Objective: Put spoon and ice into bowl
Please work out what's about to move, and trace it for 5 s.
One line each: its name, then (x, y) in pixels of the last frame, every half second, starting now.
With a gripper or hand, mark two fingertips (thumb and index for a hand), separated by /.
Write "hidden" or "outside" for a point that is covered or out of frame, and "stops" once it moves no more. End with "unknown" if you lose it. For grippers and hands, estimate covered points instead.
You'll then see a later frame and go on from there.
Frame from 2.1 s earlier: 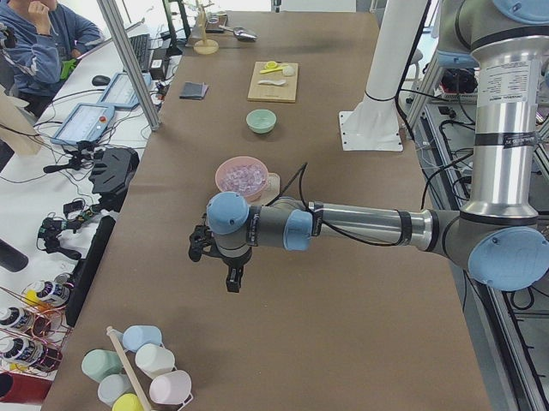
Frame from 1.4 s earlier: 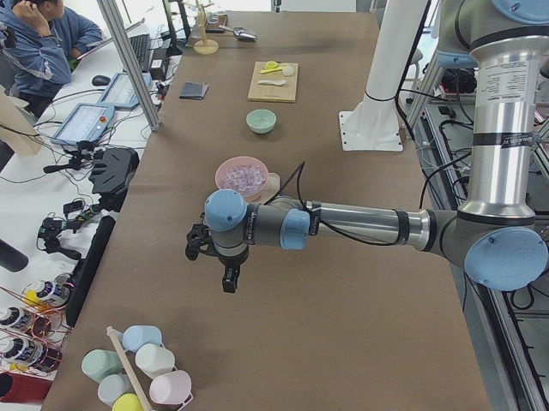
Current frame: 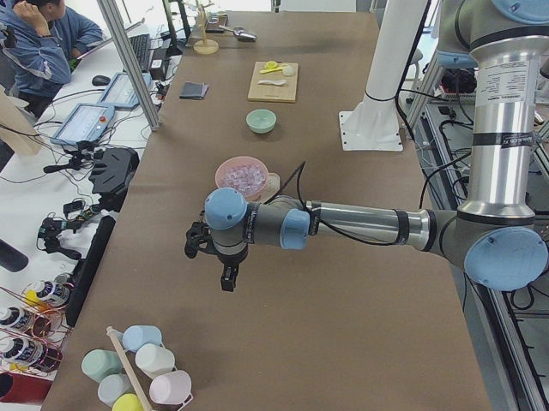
robot's left gripper: (231, 284)/(238, 254) (228, 282)/(237, 253) (227, 282)/(236, 252) (229, 269)/(240, 241) (229, 228)/(235, 202) (226, 199)/(230, 176) (230, 177)/(232, 156) (237, 173)/(240, 157) stops
robot's right gripper: (278, 9)/(276, 3) (278, 9)/(276, 3) (278, 9)/(276, 3) (273, 9)/(271, 3) (264, 21)/(262, 16) (260, 45)/(260, 39) (264, 63)/(265, 56) (269, 73)/(270, 67) (269, 78)/(270, 72) (269, 81)/(270, 76) (269, 82)/(270, 78)

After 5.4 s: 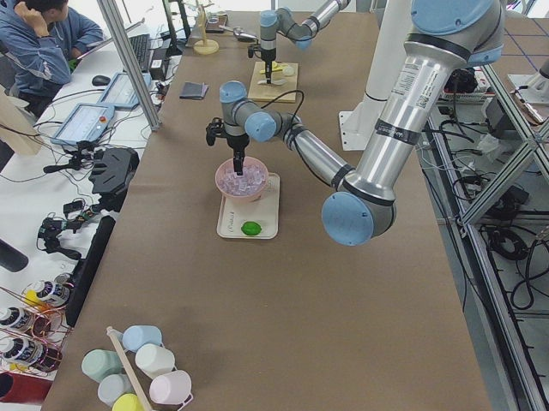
white spoon: (272, 82) (272, 82) hidden hidden hidden (257, 116) stops
human hand on the left: (33, 9)/(21, 2) (33, 9)/(22, 1) (33, 9)/(22, 1) (33, 9)/(22, 1) (33, 9)/(22, 2) (33, 9)/(22, 2) (33, 9)/(22, 2) (34, 9)/(23, 2) (40, 10)/(27, 3) (44, 10)/(30, 4) (39, 11)/(25, 3)
robot's right gripper: (269, 81)/(269, 79) (264, 84)/(264, 83) (254, 92)/(256, 91) (252, 101)/(254, 100) (252, 107)/(253, 106) (249, 107)/(255, 104) (249, 92)/(258, 87) (248, 83)/(257, 78) (246, 76)/(255, 71) (247, 64)/(254, 59) (247, 58)/(254, 53)

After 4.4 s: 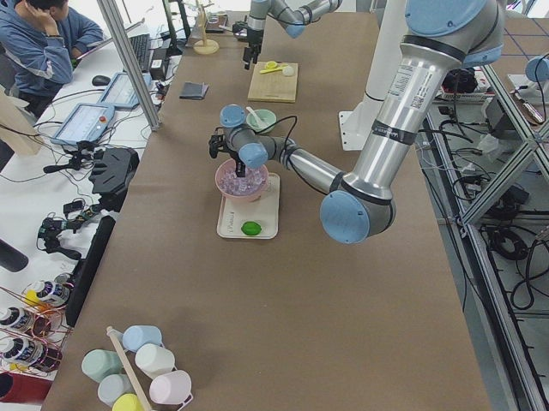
clear ice cube: (246, 175) (246, 174) (245, 174) (245, 173) (245, 172) (245, 172) (246, 172) (247, 172) (249, 162) (250, 144) (251, 127)
robot's left gripper: (243, 176)/(244, 163) (244, 176)/(245, 164) (245, 171)/(246, 166) (246, 166)/(246, 165) (246, 163)/(246, 163) (247, 171)/(247, 162) (250, 172)/(251, 164) (251, 172)/(252, 165) (248, 168)/(249, 162) (236, 149)/(236, 143) (245, 125)/(244, 119)
robot's right gripper: (247, 65)/(254, 60) (247, 60)/(254, 55) (247, 54)/(253, 49) (247, 54)/(254, 48) (248, 52)/(254, 47) (248, 53)/(255, 47) (249, 53)/(255, 47) (249, 53)/(255, 47) (249, 53)/(255, 47) (248, 50)/(254, 44) (251, 39)/(255, 33)

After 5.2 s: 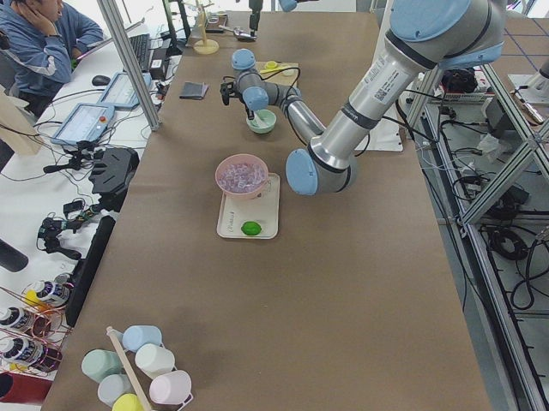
human hand on the left: (39, 13)/(21, 3) (39, 17)/(21, 11) (32, 15)/(14, 6) (42, 30)/(31, 23) (57, 49)/(53, 47) (70, 68)/(74, 70) (73, 72)/(79, 75) stops
robot's left gripper: (251, 119)/(250, 114) (260, 118)/(259, 109) (252, 133)/(251, 115) (230, 159)/(233, 137) (223, 220)/(232, 197) (224, 272)/(236, 246) (235, 283)/(245, 257) (243, 268)/(251, 241) (245, 274)/(251, 247) (245, 278)/(252, 251) (243, 280)/(249, 252)
robot's right gripper: (253, 34)/(256, 28) (254, 31)/(257, 26) (254, 31)/(257, 25) (255, 30)/(257, 25) (258, 24)/(258, 18) (261, 16)/(260, 9) (265, 17)/(263, 10) stops

